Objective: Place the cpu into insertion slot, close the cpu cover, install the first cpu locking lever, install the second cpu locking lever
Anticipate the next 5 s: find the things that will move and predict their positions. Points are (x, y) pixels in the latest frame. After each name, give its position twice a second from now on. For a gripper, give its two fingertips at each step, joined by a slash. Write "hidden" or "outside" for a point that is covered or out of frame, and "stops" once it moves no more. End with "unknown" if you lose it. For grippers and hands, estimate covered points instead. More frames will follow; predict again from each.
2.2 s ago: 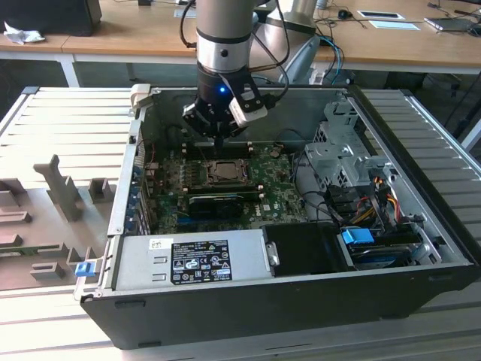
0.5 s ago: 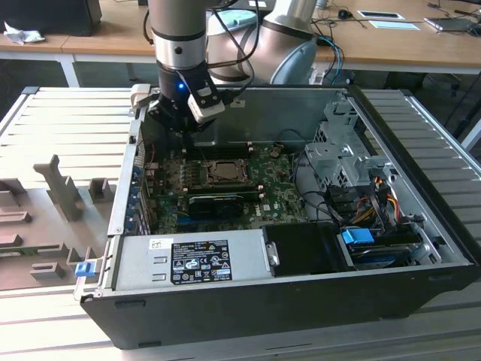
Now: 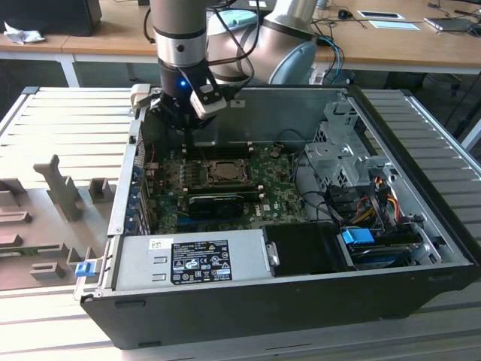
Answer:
first metal CPU locking lever: (203, 153) (204, 153) (206, 152) (214, 153) (222, 153) stops
gripper: (189, 148)/(189, 148) (195, 148)/(195, 148) (202, 148)/(202, 148) (215, 148)/(215, 148) (216, 147)/(216, 147) (221, 151)/(221, 151) (224, 153)/(224, 153) (224, 153)/(224, 153) (224, 153)/(224, 153) (226, 154)/(226, 154) (229, 155)/(229, 155)

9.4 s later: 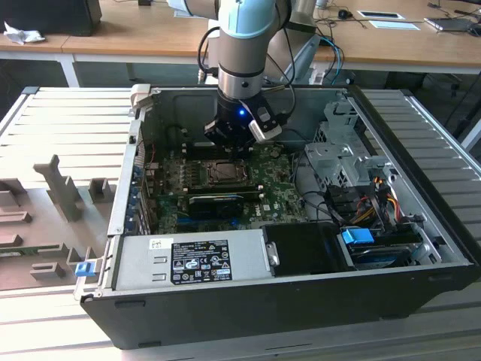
gripper: (233, 163)/(233, 163) (234, 159)/(233, 159) (234, 159)/(234, 159) (234, 160)/(234, 160) (234, 160)/(234, 160) (234, 161)/(234, 161) (234, 162)/(234, 162) (235, 153)/(235, 153) stops

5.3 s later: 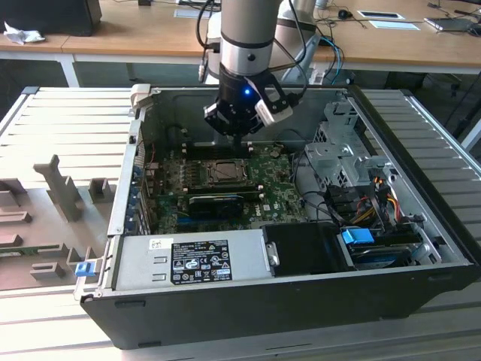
gripper: (237, 154)/(237, 154) (238, 160)/(238, 161) (238, 165)/(238, 165) (238, 172)/(238, 172) (237, 175)/(236, 175) (227, 180)/(226, 180) (221, 181)/(220, 181) (220, 182)/(219, 182) (216, 184)/(215, 184) (214, 184)/(214, 184) (213, 188)/(213, 188)

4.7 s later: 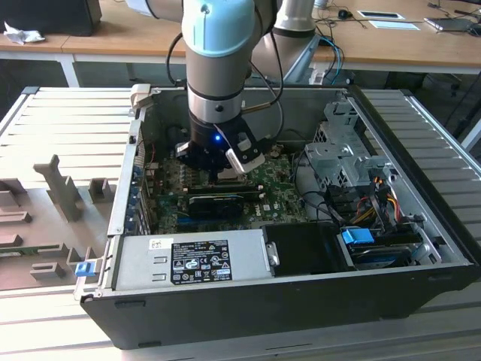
gripper: (214, 186)/(214, 186) (213, 189)/(213, 189) (212, 189)/(212, 189) (211, 191)/(210, 191) (209, 190)/(209, 191) (209, 190)/(209, 190) (209, 189)/(208, 189) (208, 189)/(208, 189) (208, 183)/(208, 183) (208, 179)/(208, 179) (208, 175)/(207, 176)

